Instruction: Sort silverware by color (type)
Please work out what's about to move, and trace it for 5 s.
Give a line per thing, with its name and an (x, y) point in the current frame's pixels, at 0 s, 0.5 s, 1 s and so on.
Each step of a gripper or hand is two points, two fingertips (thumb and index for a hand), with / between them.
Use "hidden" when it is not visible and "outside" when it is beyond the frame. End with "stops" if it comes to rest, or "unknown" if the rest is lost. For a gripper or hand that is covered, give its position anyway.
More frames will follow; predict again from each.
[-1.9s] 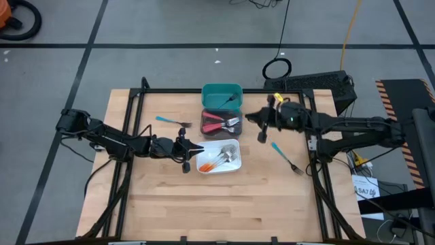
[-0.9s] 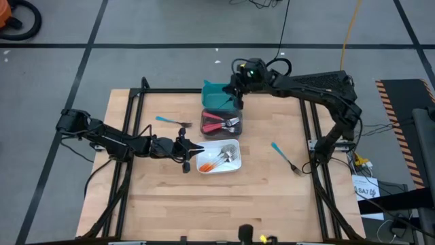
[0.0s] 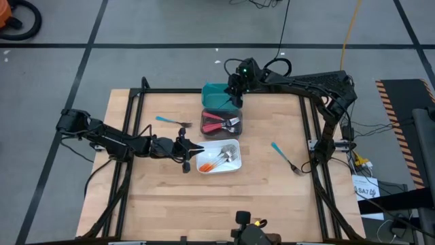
robot's left gripper: (204, 148)/(204, 150) (204, 148)/(204, 150) (204, 148)/(204, 150) (204, 148)/(204, 150) (203, 148)/(204, 151) (200, 149)/(201, 152) (195, 139)/(195, 141) (192, 130)/(193, 132) (188, 128)/(189, 130) (175, 128)/(177, 130) (170, 123)/(171, 125)
robot's right gripper: (225, 90)/(225, 90) (225, 96)/(225, 96) (227, 97)/(227, 97) (228, 97)/(228, 94) (223, 95)/(225, 91) (217, 114)/(217, 110) (207, 123)/(207, 119) (211, 125)/(211, 121) (224, 126)/(223, 122) (246, 133)/(245, 129) (243, 147)/(242, 143)

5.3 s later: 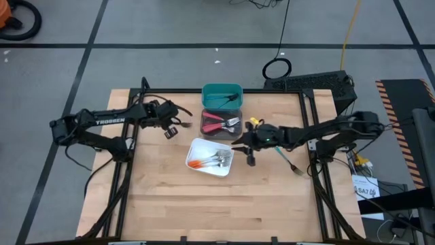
robot's right gripper: (232, 148)/(232, 144) (225, 155)/(225, 151) (229, 155)/(229, 151) (233, 153)/(233, 149) (232, 176)/(231, 172) (230, 182)/(229, 177) (229, 178)/(228, 174) (233, 180)/(233, 176) (226, 179)/(226, 175) (230, 173)/(230, 169) (244, 177)/(244, 173)

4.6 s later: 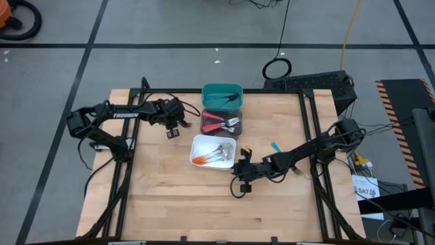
teal-handled fork: (173, 122) (173, 122) (173, 122) (173, 122) (173, 124) (173, 125) (172, 125) (178, 130) (187, 139) (197, 148) (204, 147)
robot's left gripper: (174, 118)/(175, 122) (175, 120)/(176, 124) (177, 117)/(177, 125) (176, 119)/(176, 127) (176, 125)/(176, 127) (177, 126)/(177, 126) (177, 124)/(177, 124) (183, 123)/(183, 123) (189, 143)/(189, 143) (203, 144)/(203, 144) (209, 141)/(209, 141)
robot's right gripper: (231, 172)/(231, 168) (249, 179)/(248, 175) (253, 187)/(252, 183) (253, 187)/(252, 183) (251, 188)/(250, 184) (250, 189)/(249, 185) (250, 189)/(249, 185) (247, 185)/(246, 181) (240, 179)/(239, 175) (243, 178)/(242, 174) (249, 178)/(248, 174)

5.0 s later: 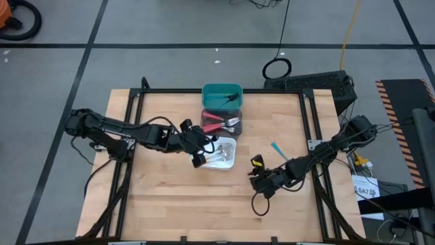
teal-handled fork: (204, 147) (212, 141) hidden hidden (215, 158) (217, 162) (218, 167) stops
robot's left gripper: (209, 141)/(209, 141) (218, 136)/(218, 137) (225, 141)/(225, 141) (226, 143)/(226, 143) (225, 156)/(225, 156) (223, 164)/(223, 164) (223, 168)/(223, 168) stops
robot's right gripper: (249, 178)/(248, 174) (251, 181)/(249, 177) (256, 167)/(256, 162) (252, 158)/(256, 148) (252, 173)/(253, 164) (256, 177)/(255, 170) (247, 177)/(246, 170) (238, 175)/(236, 168) (237, 177)/(235, 170) (236, 175)/(235, 172) (237, 174)/(236, 174)

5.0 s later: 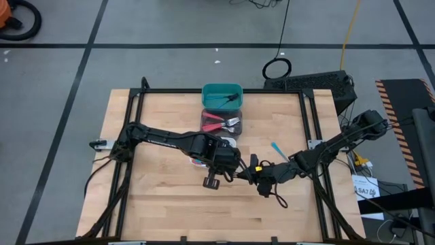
teal-handled fork: (219, 167) (218, 165) (220, 164) (222, 158) (224, 143) (227, 129) (226, 114) (225, 99) (224, 95) stops
human hand: outside outside outside outside outside outside outside (269, 240)/(264, 231) (264, 233)/(259, 223) (262, 231)/(257, 221) (261, 230)/(256, 220)
robot's left gripper: (224, 169)/(224, 169) (228, 157)/(227, 164) (234, 156)/(231, 164) (216, 139)/(215, 147) (203, 134)/(203, 142) (198, 125)/(199, 133) (196, 128)/(197, 136) stops
robot's right gripper: (237, 174)/(236, 174) (236, 172)/(236, 172) (240, 172)/(240, 172) (242, 172)/(242, 172) (243, 158)/(243, 158) (244, 142)/(244, 142) (238, 113)/(238, 113) (237, 99)/(237, 99) stops

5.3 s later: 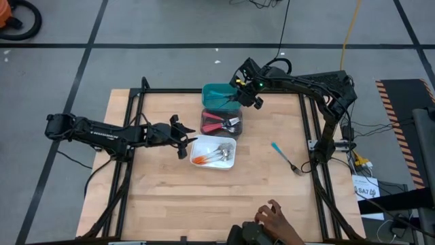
human hand: (261, 230)/(256, 220) (262, 230)/(257, 219) (263, 229)/(260, 218) (268, 233)/(263, 222) (273, 238)/(266, 225) outside outside outside outside outside outside
robot's left gripper: (196, 131)/(198, 138) (196, 131)/(198, 138) (196, 131)/(198, 138) (196, 131)/(198, 138) (196, 131)/(198, 138) (196, 132)/(198, 138) (197, 139)/(198, 146) (198, 144)/(200, 150) (198, 152)/(199, 159) stops
robot's right gripper: (235, 99)/(235, 99) (235, 99)/(235, 99) (236, 101)/(235, 100) (239, 100)/(236, 95) (244, 91)/(243, 84) (257, 116)/(259, 109) (273, 141)/(276, 135) (284, 154)/(288, 149) (289, 159)/(293, 154) (287, 161)/(292, 157) (288, 161)/(290, 159)

